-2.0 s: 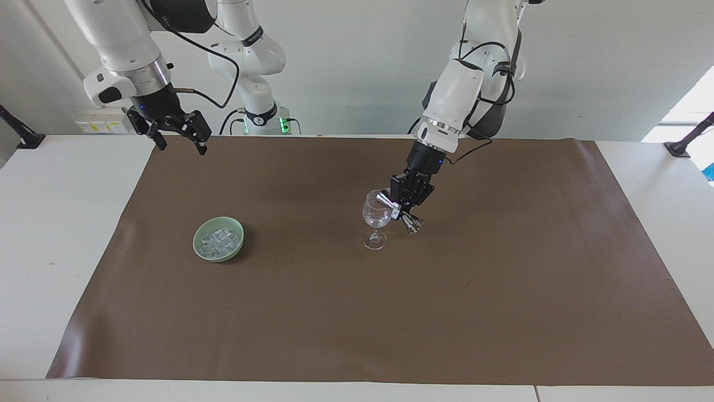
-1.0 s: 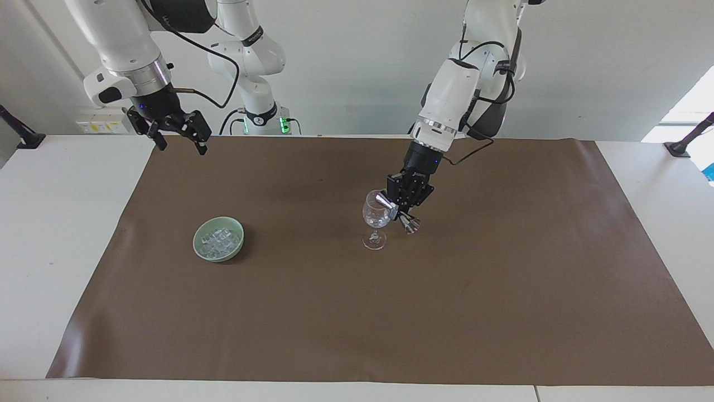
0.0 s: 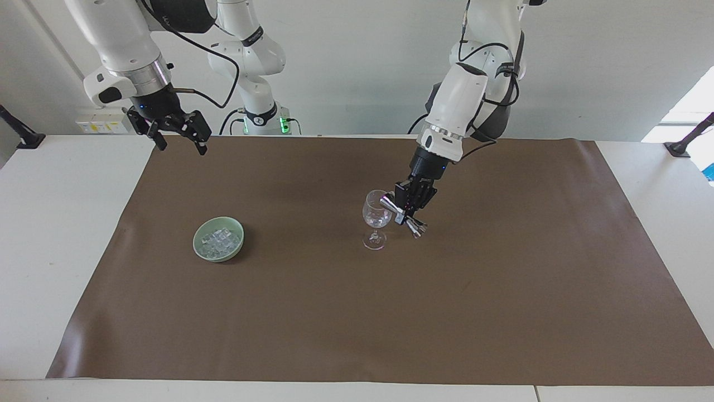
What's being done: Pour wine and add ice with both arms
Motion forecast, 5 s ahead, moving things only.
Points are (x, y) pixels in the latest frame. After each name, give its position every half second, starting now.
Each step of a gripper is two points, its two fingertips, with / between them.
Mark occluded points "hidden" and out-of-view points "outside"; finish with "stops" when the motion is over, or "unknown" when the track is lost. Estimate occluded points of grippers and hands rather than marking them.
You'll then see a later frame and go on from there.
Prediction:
steel jigger: (403, 216) (415, 218) (437, 221) (465, 220) (489, 217) (504, 217) (520, 224) stops
robot's left gripper: (399, 223)/(404, 223) (408, 225)/(411, 224) (434, 232)/(436, 229) (463, 231)/(463, 227) (485, 225)/(483, 220) (507, 227)/(502, 221) (517, 237)/(511, 230) (522, 244)/(516, 237) (517, 246)/(510, 240) (522, 242)/(515, 236) (520, 239)/(513, 234)

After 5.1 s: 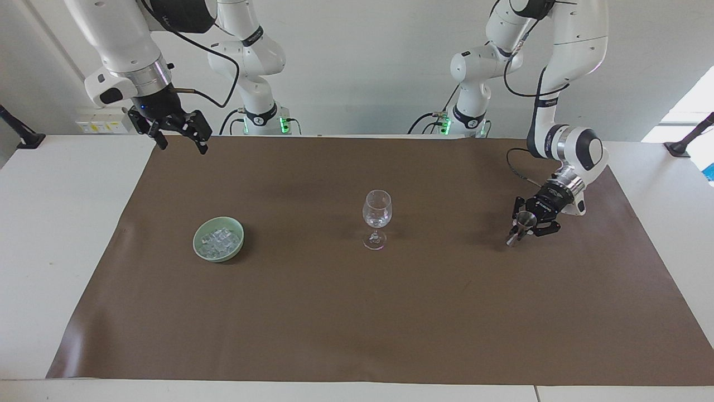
robot's left gripper: (520, 239)/(514, 235) (519, 241)/(513, 236) (518, 242)/(511, 237) (517, 243)/(511, 238) (516, 243)/(510, 238) (516, 243)/(510, 239) (517, 244)/(511, 239) (519, 244)/(511, 238) (522, 246)/(511, 237) (538, 248)/(511, 228) (547, 242)/(522, 223)

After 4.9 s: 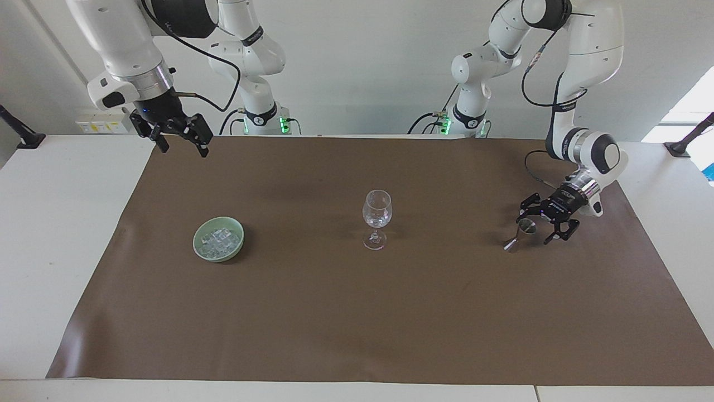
robot's left gripper: (546, 243)/(520, 224) (550, 237)/(529, 219) (558, 232)/(546, 215) (565, 218)/(563, 204) (557, 204)/(569, 195) (554, 189)/(581, 185) (550, 156)/(586, 153) (562, 150)/(600, 147) (539, 155)/(576, 153) (550, 148)/(587, 146) (555, 146)/(593, 144)
robot's right gripper: (167, 150)/(204, 154) (167, 149)/(204, 154) (166, 151)/(203, 155) (171, 159)/(207, 162) (173, 158)/(210, 159) (174, 167)/(211, 167) (177, 172)/(213, 173) (180, 179)/(216, 179) (189, 207)/(224, 205) (195, 223)/(229, 220) (197, 232)/(229, 230)

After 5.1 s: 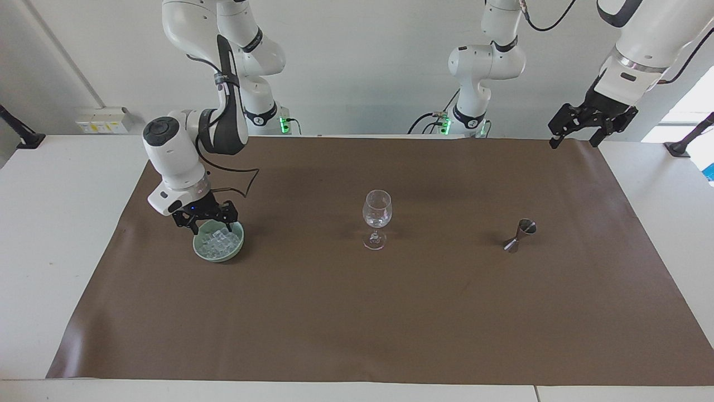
clear ice cube: (220, 234) (220, 234) (220, 234) (220, 234) (220, 234) (220, 234) (220, 234) (211, 225) (203, 201) (213, 173) (271, 161)
robot's right gripper: (197, 232)/(229, 230) (202, 234)/(230, 231) (207, 236)/(227, 234) (207, 236)/(227, 234) (210, 236)/(230, 234) (212, 237)/(230, 235) (215, 237)/(226, 236) (208, 229)/(219, 228) (198, 202)/(210, 202) (209, 174)/(221, 174) (268, 164)/(279, 165)

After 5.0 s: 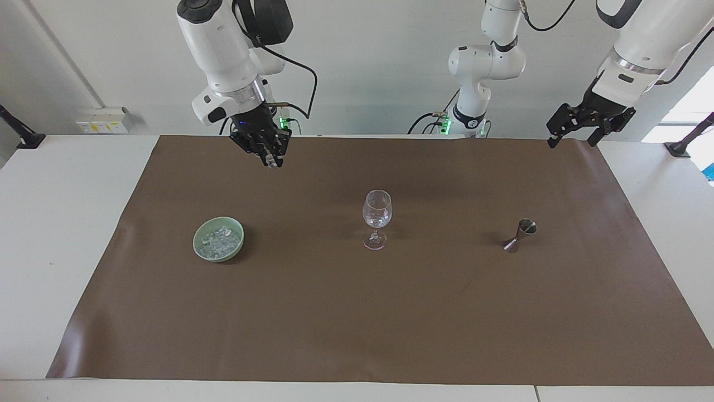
clear ice cube: (271, 161) (330, 165) (355, 183) (372, 189) (374, 189) (377, 190) (377, 190) (376, 216) stops
robot's right gripper: (268, 164)/(279, 165) (328, 168)/(338, 169) (357, 192)/(367, 192) (369, 192)/(379, 193) (371, 193)/(381, 194) (374, 193)/(384, 194) (374, 194)/(385, 194) (368, 193)/(390, 193) (338, 197)/(373, 197) (292, 190)/(328, 194) (252, 178)/(289, 185)

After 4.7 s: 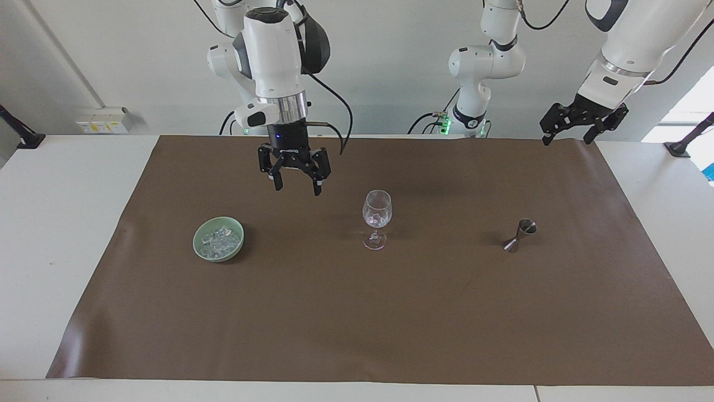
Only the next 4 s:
robot's right gripper: (279, 189)/(314, 194) (244, 171)/(280, 179) (199, 161)/(237, 169) (161, 149)/(198, 155) (151, 148)/(188, 153) (156, 146)/(193, 152) (162, 133)/(200, 138) stops

